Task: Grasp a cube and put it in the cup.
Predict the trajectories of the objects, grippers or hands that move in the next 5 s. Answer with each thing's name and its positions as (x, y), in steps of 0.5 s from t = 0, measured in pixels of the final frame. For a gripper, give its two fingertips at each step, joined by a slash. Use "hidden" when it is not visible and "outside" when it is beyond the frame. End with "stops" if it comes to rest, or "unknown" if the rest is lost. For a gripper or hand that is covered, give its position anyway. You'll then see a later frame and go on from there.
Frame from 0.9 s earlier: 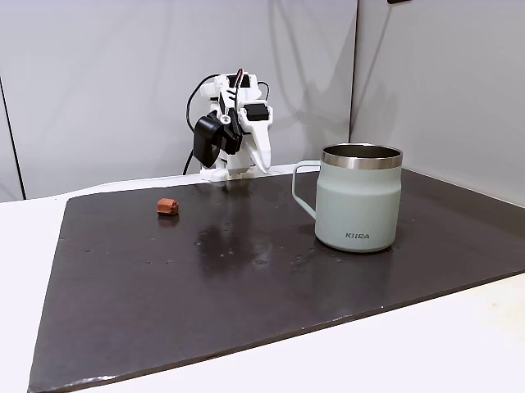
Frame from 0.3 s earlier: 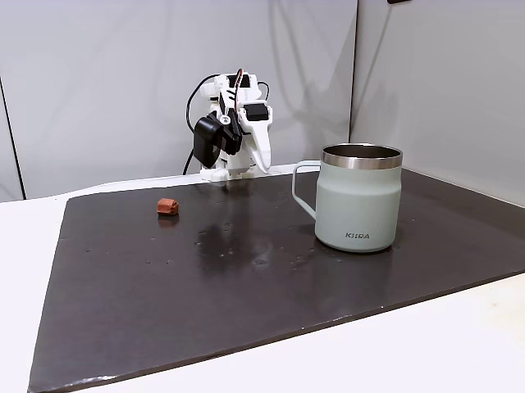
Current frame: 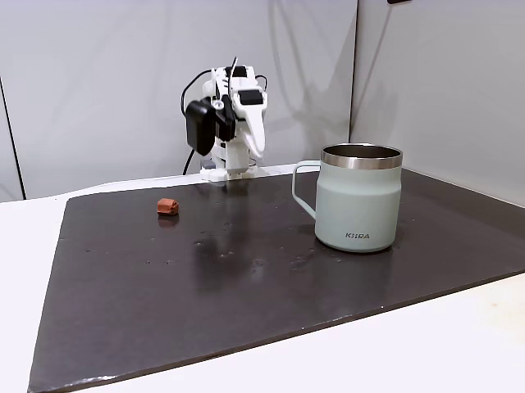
small red-brown cube: (167, 206) (167, 206) (167, 206) (167, 206) (167, 206) (167, 206) (167, 206) (167, 206) (167, 206) (170, 199) (176, 186)
gripper: (260, 160)/(260, 160) (250, 86)/(250, 86) (188, 83)/(188, 83) (151, 141)/(151, 141) (167, 156)/(167, 156) (171, 158)/(165, 159) (174, 164)/(148, 174) (173, 186)/(148, 199) (179, 203)/(156, 218) (181, 210)/(161, 224) (179, 210)/(172, 215)

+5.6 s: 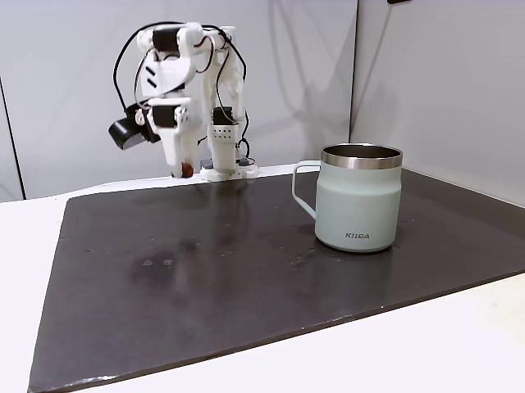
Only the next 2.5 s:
small red-brown cube: (182, 170) (200, 110) (227, 81) (266, 86) (307, 98) (349, 111)
gripper: (187, 178)/(180, 181) (206, 116)/(200, 113) (227, 94)/(223, 89) (270, 85)/(268, 79) (319, 106)/(321, 99) (361, 119)/(367, 112)

